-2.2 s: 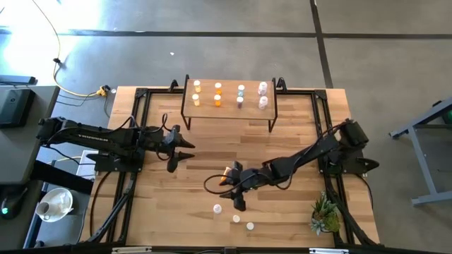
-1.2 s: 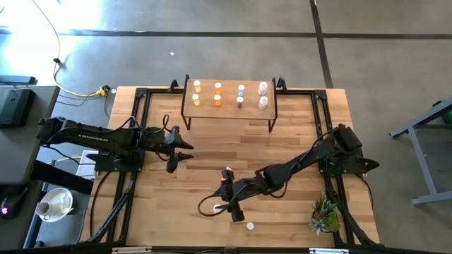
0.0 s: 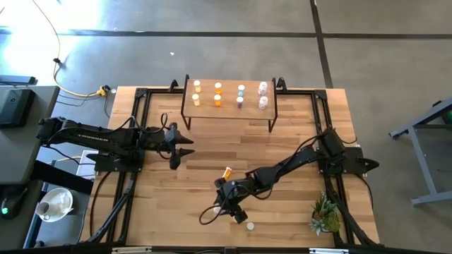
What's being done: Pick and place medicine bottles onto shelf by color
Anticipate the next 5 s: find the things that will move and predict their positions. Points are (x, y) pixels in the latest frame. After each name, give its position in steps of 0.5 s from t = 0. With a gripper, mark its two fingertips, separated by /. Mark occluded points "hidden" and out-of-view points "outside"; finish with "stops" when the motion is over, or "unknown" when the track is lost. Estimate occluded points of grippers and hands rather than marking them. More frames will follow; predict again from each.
pink medicine bottle: (218, 209) (218, 209) (218, 208) (217, 207) (215, 201) (214, 182) (223, 157) (247, 124) (272, 114) (271, 120) (252, 131)
robot's right gripper: (220, 214)/(215, 205) (219, 214)/(214, 204) (219, 214)/(215, 205) (218, 212)/(215, 206) (215, 205)/(213, 200) (213, 186)/(212, 180) (219, 160)/(221, 154) (242, 124)/(247, 118) (273, 108)/(279, 103) (275, 117)/(280, 113) (241, 140)/(244, 133)

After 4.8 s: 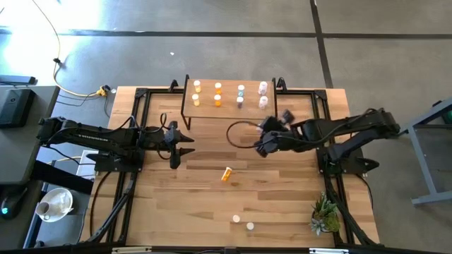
pink medicine bottle: (261, 128) (246, 133) (253, 133) (261, 116) (263, 110) stops
robot's right gripper: (259, 130)/(263, 125) (243, 134)/(244, 127) (248, 137)/(250, 130) (261, 117)/(265, 112) (262, 108)/(266, 104) (259, 112)/(263, 108) (263, 107)/(267, 103) stops

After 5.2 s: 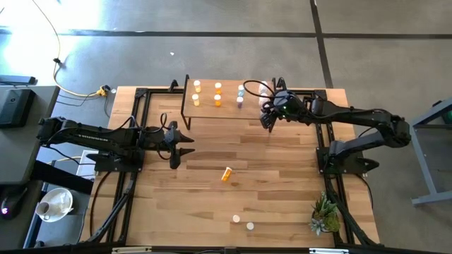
robot's right gripper: (261, 110)/(268, 105) (264, 108)/(270, 103) (256, 138)/(260, 131) (249, 169)/(252, 161) (243, 190)/(244, 181) (239, 192)/(240, 183) (241, 201)/(241, 191) (237, 215)/(236, 205) (252, 232)/(249, 222) stops

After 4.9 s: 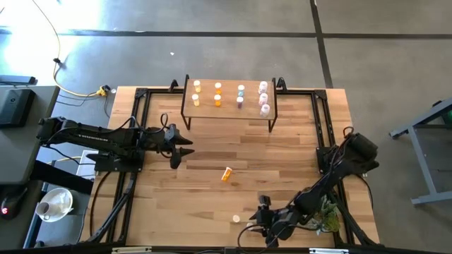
teal medicine bottle: (250, 226) (250, 226) (250, 226) (248, 223) (239, 210) (232, 158) (237, 114) (239, 110) stops
robot's right gripper: (251, 230)/(250, 220) (249, 231)/(248, 221) (249, 230)/(249, 224) (247, 229)/(247, 224) (238, 219)/(238, 213) (228, 161)/(230, 156) (233, 116)/(236, 112) (238, 111)/(241, 108) stops

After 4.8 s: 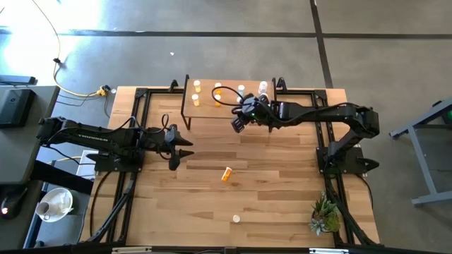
robot's left gripper: (193, 145)/(194, 153) (193, 145)/(194, 153) (193, 145)/(194, 153) (193, 145)/(194, 153) (193, 145)/(194, 153) (195, 145)/(196, 152) (197, 149)/(197, 157) (201, 151)/(201, 159) (209, 163)/(211, 171) (218, 170)/(220, 178) (225, 170)/(227, 178)
robot's right gripper: (237, 111)/(240, 109) (237, 111)/(241, 108) (236, 110)/(242, 106) (235, 107)/(240, 103) (233, 124)/(238, 119) (241, 148)/(246, 142) (248, 155)/(254, 150) stops

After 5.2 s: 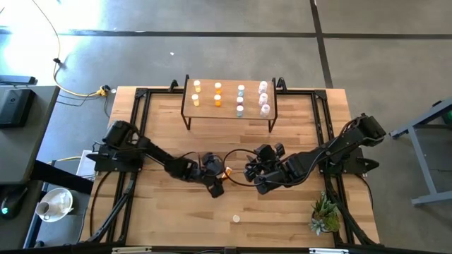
orange medicine bottle: (226, 174) (227, 174) (227, 174) (221, 173) (211, 165) (204, 161) (201, 162) (200, 164) (198, 164) (199, 164) (204, 164)
robot's left gripper: (226, 169)/(228, 177) (222, 170)/(223, 177) (222, 173)/(223, 176) (217, 171)/(217, 175) (209, 165)/(209, 169) (203, 160)/(202, 165) (201, 163)/(200, 168) (200, 166)/(199, 170) (199, 165)/(197, 169) (200, 165)/(198, 169) (204, 165)/(203, 170)
robot's right gripper: (248, 156)/(254, 151) (248, 156)/(254, 151) (248, 156)/(254, 151) (248, 156)/(253, 151) (241, 158)/(247, 153) (226, 161)/(230, 154) (211, 165)/(214, 157) (202, 171)/(203, 162) (202, 169)/(203, 161) (202, 166)/(202, 157) (202, 165)/(202, 157)

